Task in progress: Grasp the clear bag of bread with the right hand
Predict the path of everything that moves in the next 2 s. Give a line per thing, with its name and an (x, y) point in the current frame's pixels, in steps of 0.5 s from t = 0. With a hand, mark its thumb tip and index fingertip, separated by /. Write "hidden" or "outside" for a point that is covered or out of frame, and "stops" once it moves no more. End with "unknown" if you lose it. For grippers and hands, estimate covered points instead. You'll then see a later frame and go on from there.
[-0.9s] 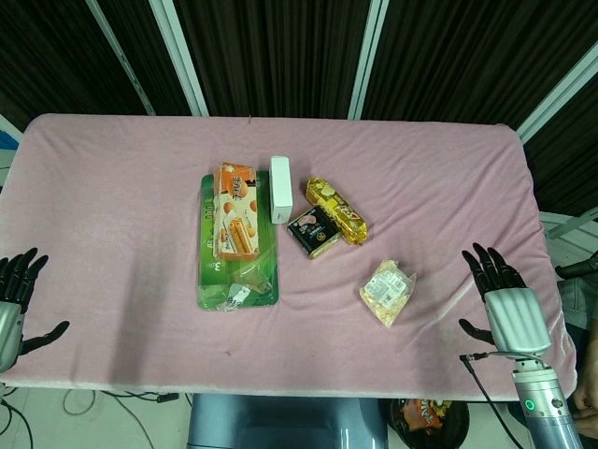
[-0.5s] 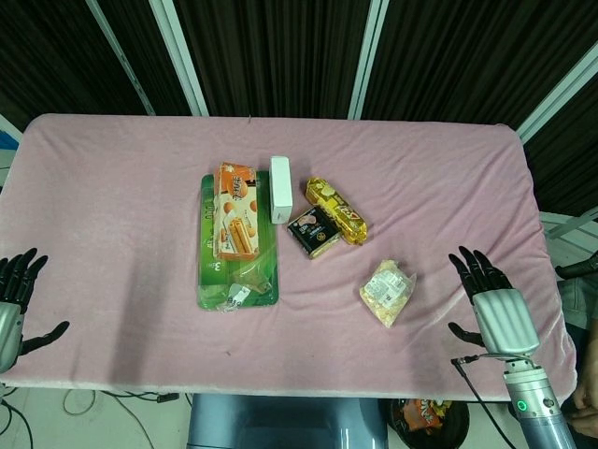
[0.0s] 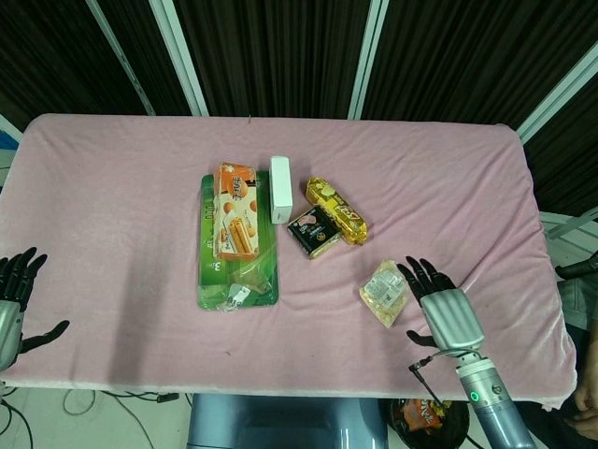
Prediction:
clear bag of bread: (387, 293) (387, 293) (386, 293) (394, 300) (418, 305)
right robot hand: (408, 332)/(398, 265) (380, 324)/(366, 267) (374, 314)/(365, 278) (383, 312)/(383, 287) (406, 318)/(411, 295)

